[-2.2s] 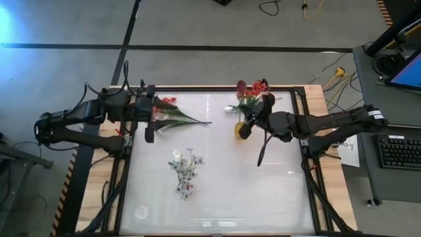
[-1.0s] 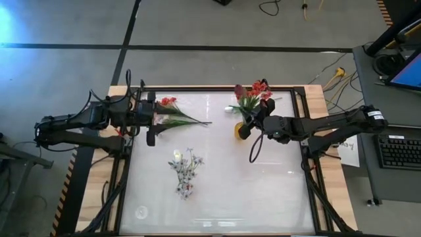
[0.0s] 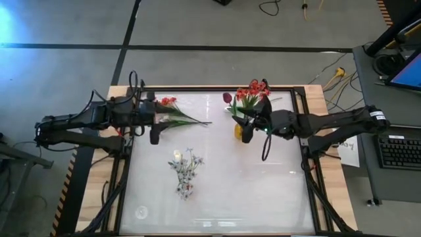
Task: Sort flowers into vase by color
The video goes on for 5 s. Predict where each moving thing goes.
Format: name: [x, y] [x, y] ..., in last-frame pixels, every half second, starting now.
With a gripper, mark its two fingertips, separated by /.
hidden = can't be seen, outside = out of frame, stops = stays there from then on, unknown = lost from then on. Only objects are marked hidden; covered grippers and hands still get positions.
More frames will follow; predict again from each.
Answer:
white rose: [251, 105] [251, 105] [251, 105] [251, 105] [251, 105] [251, 105] [251, 105] [251, 105] [251, 104] [251, 104] [254, 84]
robot's left gripper: [176, 111]/[178, 121] [179, 113]/[181, 123] [177, 106]/[180, 115] [175, 106]/[178, 116] [167, 104]/[170, 114] [162, 102]/[165, 112] [162, 102]/[165, 112] [163, 102]/[166, 112] [163, 102]/[166, 112] [163, 102]/[166, 112] [170, 100]/[174, 110]
robot's right gripper: [232, 115]/[237, 109] [237, 98]/[242, 92] [262, 54]/[266, 51] [271, 68]/[274, 67] [264, 81]/[268, 78] [259, 96]/[260, 93] [256, 101]/[257, 96] [252, 104]/[253, 98] [248, 110]/[250, 103] [248, 105]/[248, 105] [252, 86]/[252, 86]

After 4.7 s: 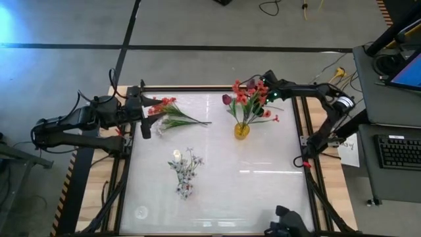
white rose: [253, 102] [255, 72] [261, 57] [255, 72] [248, 87] [242, 103] [219, 117] [205, 123] [201, 122] [181, 115] [149, 111]
robot's left gripper: [164, 102]/[167, 112] [172, 95]/[175, 106] [171, 93]/[175, 104] [176, 95]/[178, 108] [185, 104]/[185, 117] [197, 106]/[196, 119] [213, 118]/[210, 133] [216, 120]/[213, 132] [215, 126]/[215, 127] [195, 123]/[195, 123] [159, 113]/[159, 113]
robot's right gripper: [249, 102]/[249, 102] [257, 73]/[257, 73] [263, 59]/[263, 59] [265, 38]/[265, 38] [255, 64]/[255, 64] [246, 109]/[246, 109] [225, 128]/[225, 128] [215, 129]/[215, 129] [214, 129]/[214, 126] [224, 121]/[225, 108] [226, 121]/[228, 107]

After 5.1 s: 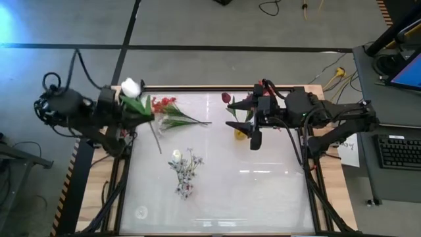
white rose: [142, 111] [147, 159] [149, 168] [159, 184] [161, 186] [160, 179] [159, 178] [159, 175] [160, 175] [162, 177] [165, 179]
robot's left gripper: [157, 117]/[157, 117] [160, 159]/[160, 159] [161, 169]/[161, 169] [169, 187]/[169, 187] [170, 187]/[170, 187] [176, 171]/[176, 171] [171, 180]/[171, 180] [168, 173]/[168, 173] [170, 180]/[170, 180] [172, 177]/[172, 177] [175, 179]/[175, 179]
robot's right gripper: [226, 122]/[227, 107] [227, 125]/[228, 112] [238, 158]/[236, 145] [250, 187]/[249, 175] [233, 195]/[233, 184] [215, 193]/[216, 182] [211, 195]/[212, 184] [211, 194]/[212, 184] [211, 194]/[212, 184] [207, 192]/[208, 182] [197, 192]/[199, 178]

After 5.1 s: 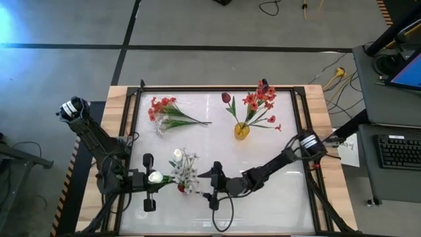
robot's right gripper: [195, 193]/[197, 178] [188, 195]/[190, 180] [184, 193]/[186, 178] [181, 192]/[182, 182] stops

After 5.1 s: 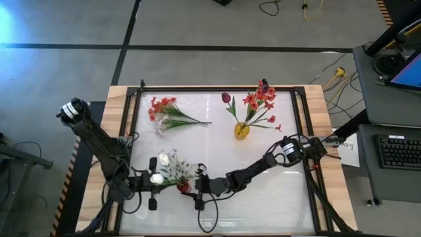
robot's left gripper: [177, 182]/[177, 182] [175, 181]/[175, 188] [167, 183]/[166, 190] [163, 179]/[162, 187] [156, 158]/[156, 167] [160, 122]/[162, 128] [166, 109]/[167, 115] [165, 93]/[165, 97] [165, 103]/[165, 106] [173, 112]/[172, 119] [176, 112]/[175, 121]
robot's right gripper: [181, 193]/[182, 182] [182, 194]/[183, 181] [183, 195]/[184, 182] [194, 198]/[195, 184] [219, 187]/[219, 173] [226, 136]/[229, 122] [229, 114]/[234, 101] stops

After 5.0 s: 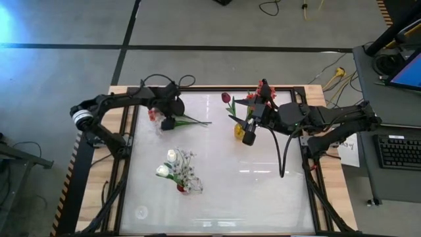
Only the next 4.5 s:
white flower bunch with grassy leaves: [176, 124] [176, 124] [176, 124] [175, 123] [174, 114] [173, 104] [173, 93] [173, 95] [173, 99] [176, 104]
robot's left gripper: [176, 112]/[175, 121] [176, 118]/[176, 126] [176, 124]/[175, 131] [174, 124]/[174, 124] [176, 117]/[176, 117] [177, 100]/[177, 100] [176, 89]/[176, 89] [177, 93]/[177, 93] [177, 102]/[177, 102] [178, 107]/[178, 107]
robot's right gripper: [229, 114]/[234, 101] [229, 116]/[233, 104] [227, 117]/[232, 105] [227, 117]/[232, 105] [227, 117]/[232, 105] [227, 117]/[232, 104] [223, 119]/[225, 105] [202, 111]/[202, 105] [191, 91]/[190, 90] [188, 88]/[187, 88]

